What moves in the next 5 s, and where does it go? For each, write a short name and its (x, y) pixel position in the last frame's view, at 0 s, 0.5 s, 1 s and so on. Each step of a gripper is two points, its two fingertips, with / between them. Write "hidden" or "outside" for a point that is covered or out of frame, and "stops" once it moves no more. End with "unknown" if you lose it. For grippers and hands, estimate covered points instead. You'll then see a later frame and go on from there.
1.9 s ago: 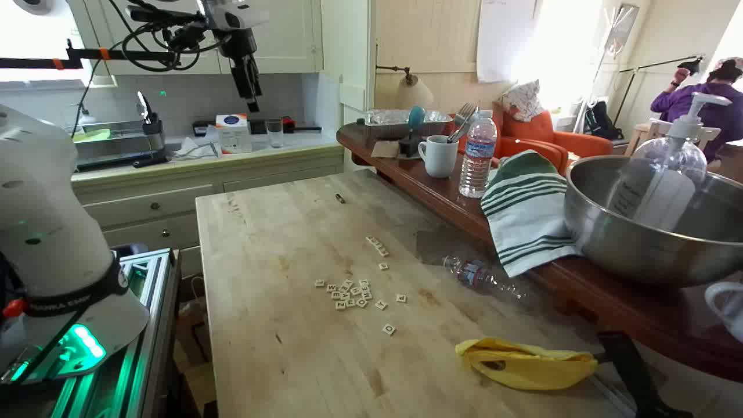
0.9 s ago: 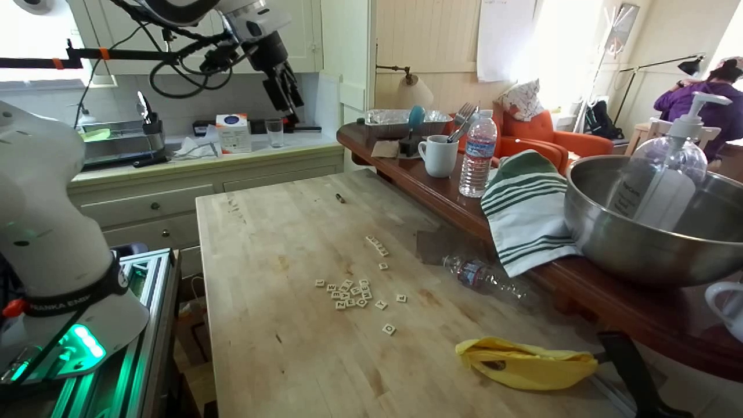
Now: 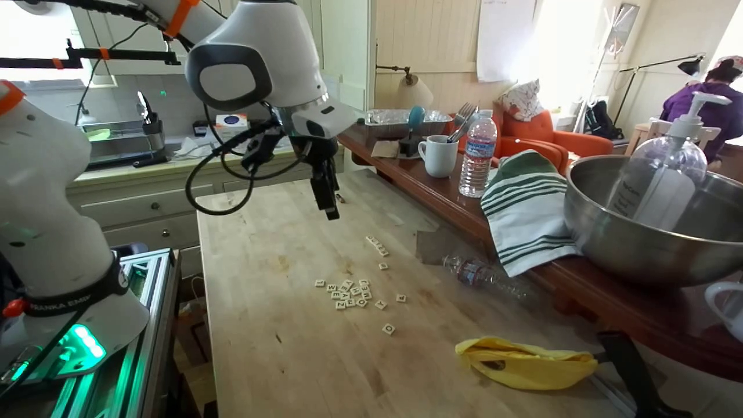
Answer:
gripper: (335, 219)/(334, 193) (338, 226)/(336, 200) (327, 224)/(312, 205) (341, 257)/(312, 239) (345, 260)/(315, 243) (362, 278)/(338, 264) (372, 296)/(366, 292) (380, 302)/(380, 302) (383, 303)/(383, 303) (384, 300)/(383, 300) (381, 286)/(380, 286)

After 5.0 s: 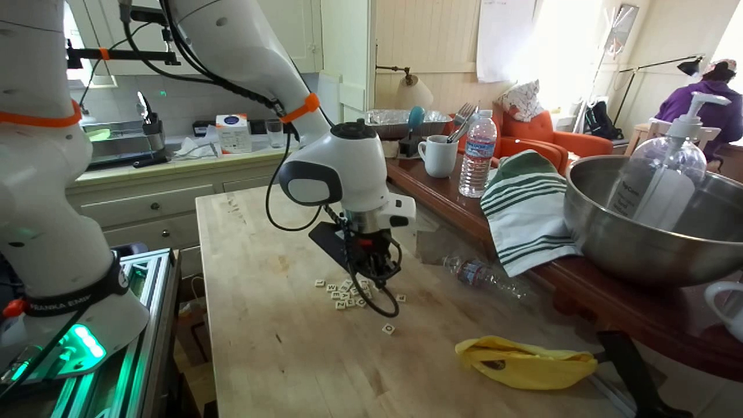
cream letter tile: hidden (369, 269) (354, 259) stops
gripper: (381, 286)/(380, 286) (371, 271)/(371, 271) (355, 259)/(355, 259) (353, 254)/(353, 254) (362, 243)/(362, 243) (370, 234)/(370, 233) (370, 236)/(370, 236) (375, 239)/(375, 238) (375, 240)/(375, 240) (379, 242)/(379, 242) (382, 244)/(382, 244)

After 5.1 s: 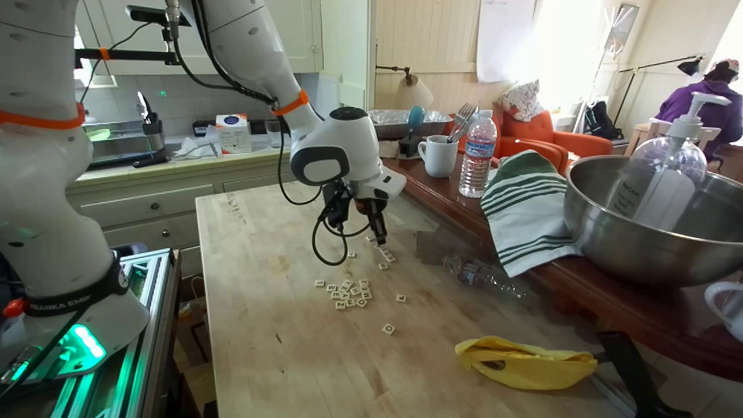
cream letter tile: (352, 254) (352, 254) (352, 254) hidden hidden hidden hidden hidden hidden (372, 243) (373, 243)
gripper: (382, 243)/(382, 242) (370, 240)/(370, 240) (356, 251)/(356, 251) (354, 255)/(352, 254) (351, 255)/(351, 255) (357, 253)/(356, 253) (364, 248)/(364, 248) (368, 245)/(368, 245) (370, 244)/(370, 243) (369, 241)/(369, 240) (371, 231)/(371, 231)

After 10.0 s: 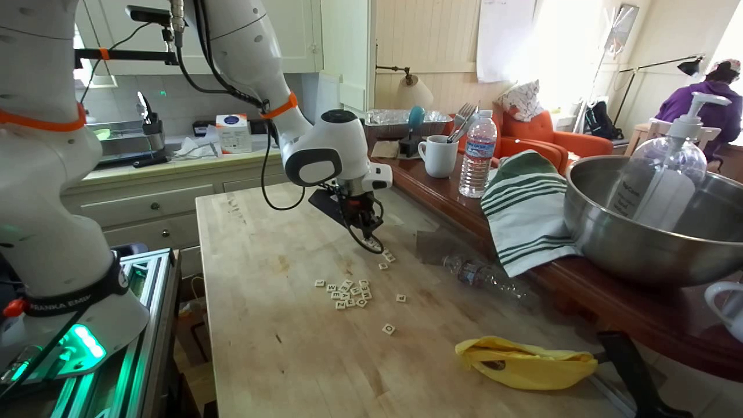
gripper: (369, 236)/(368, 236) (368, 236)/(368, 236) (370, 230)/(370, 230) (374, 229)/(374, 229) (372, 231)/(372, 231) (373, 234)/(373, 234) (376, 238)/(376, 238) (378, 241)/(377, 241) (384, 242)/(384, 242) (386, 245)/(386, 244) (392, 250)/(391, 250)

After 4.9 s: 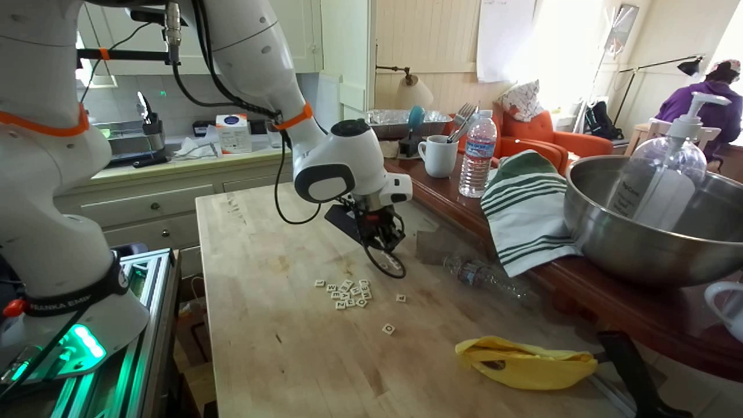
cream letter tile: (383, 266) (383, 266) (383, 266) (383, 266) (383, 266) (383, 266) (383, 266) (380, 265) (374, 263) (368, 260) (362, 258)
gripper: (391, 250)/(391, 250) (394, 246)/(393, 246) (389, 246)/(389, 245) (386, 249)/(386, 249) (382, 254)/(382, 254) (382, 259)/(382, 259) (385, 266)/(385, 266) (385, 263)/(384, 263) (383, 262)/(383, 261) (370, 257)/(370, 257) (363, 252)/(363, 252)

